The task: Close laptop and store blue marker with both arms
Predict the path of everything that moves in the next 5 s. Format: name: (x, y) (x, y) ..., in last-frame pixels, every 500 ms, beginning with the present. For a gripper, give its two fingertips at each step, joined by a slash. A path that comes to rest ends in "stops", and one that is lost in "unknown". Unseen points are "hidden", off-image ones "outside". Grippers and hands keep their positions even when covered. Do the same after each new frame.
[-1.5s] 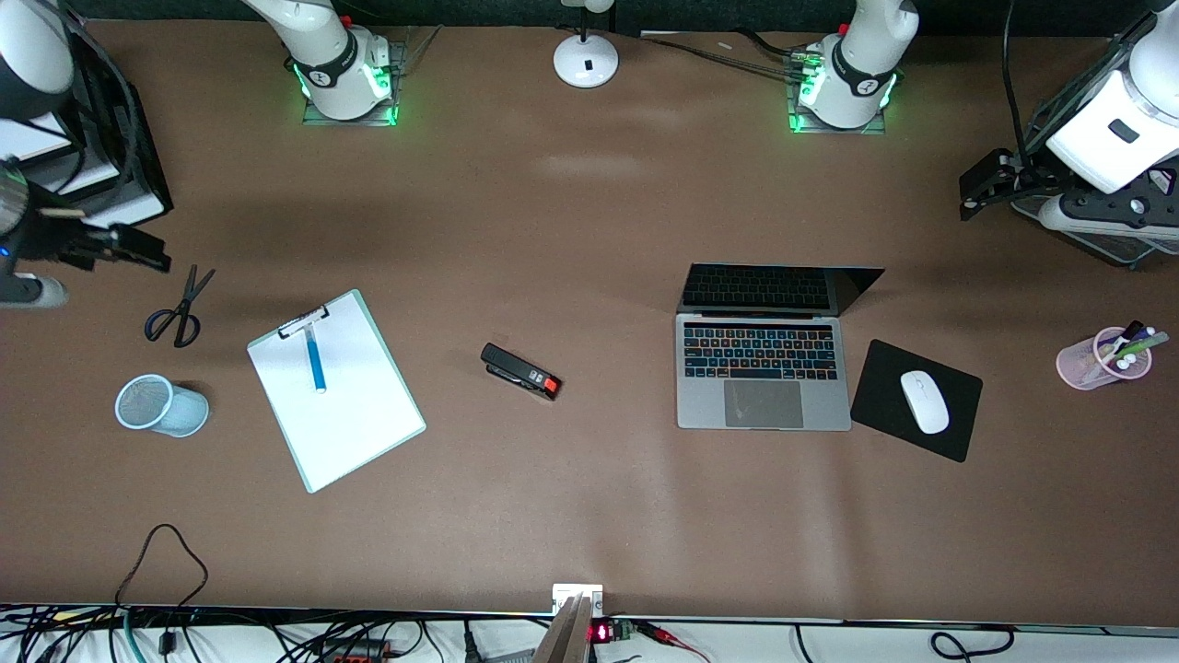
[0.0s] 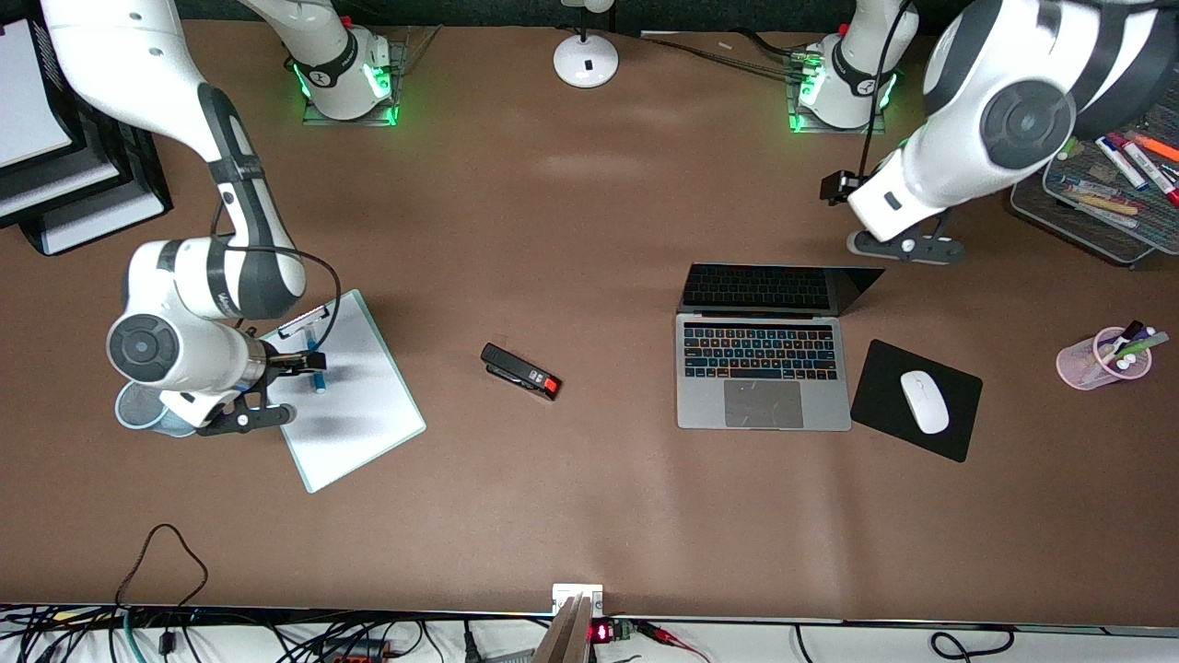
blue marker: (315, 357) (315, 357) (315, 357) (315, 357) (315, 357) (315, 357) (315, 357) (315, 357) (311, 362) (276, 375) (210, 391)
silver laptop: (768, 348) (768, 348) (768, 348) (767, 358) (766, 368) stops
robot's left gripper: (833, 199)/(894, 206) (793, 222)/(850, 222) (767, 261)/(821, 258) (761, 301)/(812, 297) (749, 334)/(797, 329) (742, 354)/(787, 348) (746, 368)/(789, 361) (750, 380)/(793, 371) (771, 381)/(819, 372) (809, 335)/(865, 327) (850, 301)/(913, 292)
robot's right gripper: (261, 376)/(315, 368) (272, 379)/(323, 367) (279, 380)/(327, 366) (292, 382)/(329, 370) (295, 384)/(325, 375) (299, 387)/(326, 378) (304, 387)/(326, 380) (308, 386)/(324, 381) (315, 387)/(324, 384) (294, 412)/(304, 409) (203, 423)/(213, 417)

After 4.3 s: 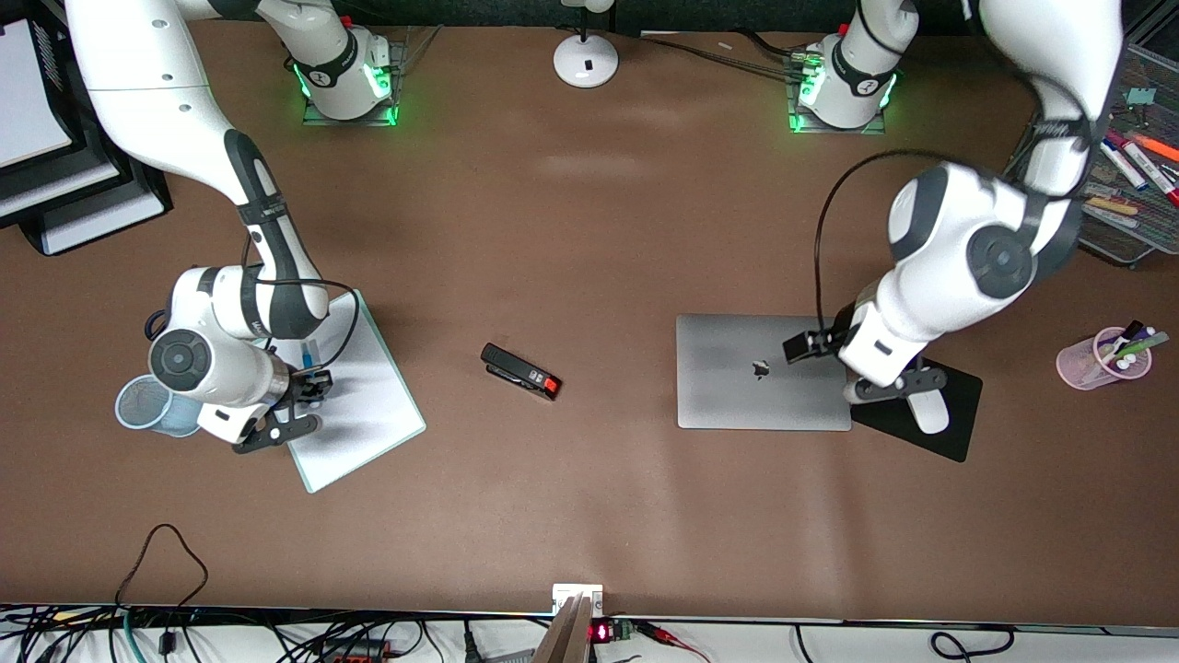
blue marker: (308, 367) (234, 387) (180, 394) (129, 399) (111, 385) (114, 387) (126, 375) (136, 368) (131, 380) (141, 385) (150, 390)
robot's left gripper: (789, 358)/(841, 350) (831, 314)/(891, 305) (899, 278)/(969, 266) (931, 242)/(1006, 234) (989, 184)/(1072, 184) (985, 157)/(1067, 161) (996, 165)/(1078, 172) (988, 171)/(1069, 178) stops
robot's right gripper: (308, 400)/(318, 397) (243, 423)/(254, 419) (181, 415)/(190, 407) (146, 415)/(154, 404) (118, 392)/(125, 380) (116, 391)/(122, 380) (119, 382)/(125, 372) (139, 367)/(143, 357) (132, 380)/(136, 370) (146, 383)/(149, 373) (152, 388)/(156, 378)

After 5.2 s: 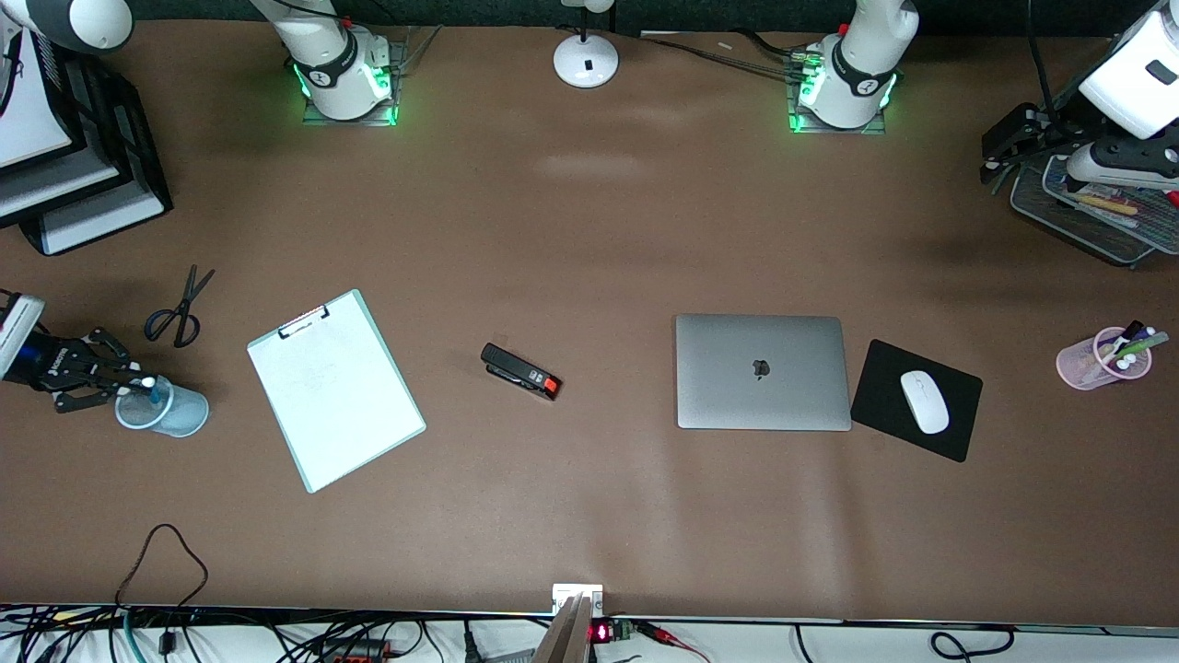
robot's right gripper: (156, 391)/(160, 381) (164, 394)/(168, 384) (164, 396)/(168, 387) (151, 407)/(165, 378) (113, 396)/(134, 342) (59, 362)/(77, 296) (105, 365)/(121, 296) (148, 357)/(183, 294) (169, 297)/(220, 260) (138, 257)/(203, 253) (73, 248)/(149, 251)

